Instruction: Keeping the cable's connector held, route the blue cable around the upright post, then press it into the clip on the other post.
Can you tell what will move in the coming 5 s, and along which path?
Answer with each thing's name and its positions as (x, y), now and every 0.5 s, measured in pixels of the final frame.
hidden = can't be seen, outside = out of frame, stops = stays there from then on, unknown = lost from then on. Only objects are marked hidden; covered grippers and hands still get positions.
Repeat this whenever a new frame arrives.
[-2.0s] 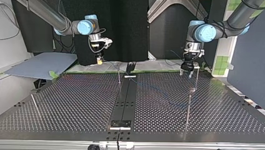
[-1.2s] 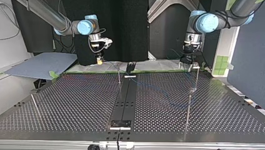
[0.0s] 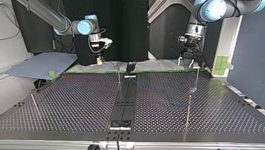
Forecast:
robot's left gripper: (185, 65) (190, 67) (197, 75) (207, 84) (213, 92) (219, 99) (218, 97) (207, 88) (202, 81) (205, 85) (205, 86)

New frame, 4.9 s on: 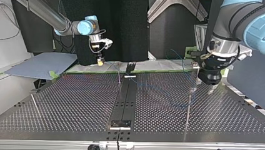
robot's left gripper: (205, 87) (207, 85) (210, 85) (210, 85) (208, 85) (204, 92) (202, 91) (193, 88) (196, 93) (198, 96) (209, 104)

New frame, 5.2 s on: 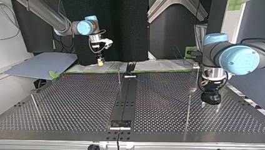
blue cable: (166, 85) (166, 90) (165, 92) (164, 92) (163, 93) stops
robot's left gripper: (210, 108) (216, 122) (210, 122) (208, 121) (204, 115) (197, 107) (197, 104) (199, 104) (197, 100) (197, 99) (201, 94)

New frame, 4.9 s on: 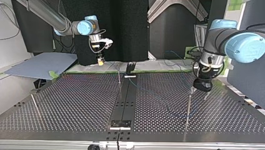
robot's left gripper: (199, 95) (202, 90) (198, 92) (195, 85) (195, 84) (203, 84) (204, 84) (203, 84) (184, 95) (167, 105) (155, 104)

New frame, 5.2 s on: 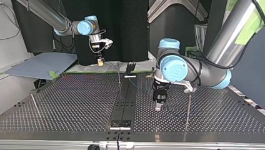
blue cable: (162, 93) (162, 93) (162, 93) (162, 93) (162, 93) (162, 93) (162, 93) (162, 92) (163, 91) (164, 89) (164, 88)
robot's left gripper: (158, 105) (164, 105) (165, 106) (161, 100) (158, 95) (151, 92) (143, 88) (135, 82) (125, 73) (124, 69) (123, 64)
robot's right gripper: (102, 62) (102, 62) (102, 62) (102, 62) (102, 62) (102, 62) (102, 62) (104, 61) (108, 58) stops

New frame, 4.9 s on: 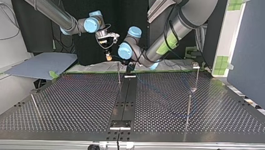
blue cable: (164, 88) (165, 87) (165, 85) (165, 81) (164, 76) (160, 67) (156, 62) (153, 61) (152, 61) (150, 62) (149, 62)
robot's left gripper: (123, 65) (125, 66) (127, 67) (127, 67) (127, 65) (127, 65) (126, 65) (124, 66) (124, 66) (125, 66) (127, 69)
robot's right gripper: (110, 57) (110, 57) (110, 57) (110, 54) (109, 54) (107, 54) (104, 56) (101, 59) (100, 59) (97, 60) (95, 61)

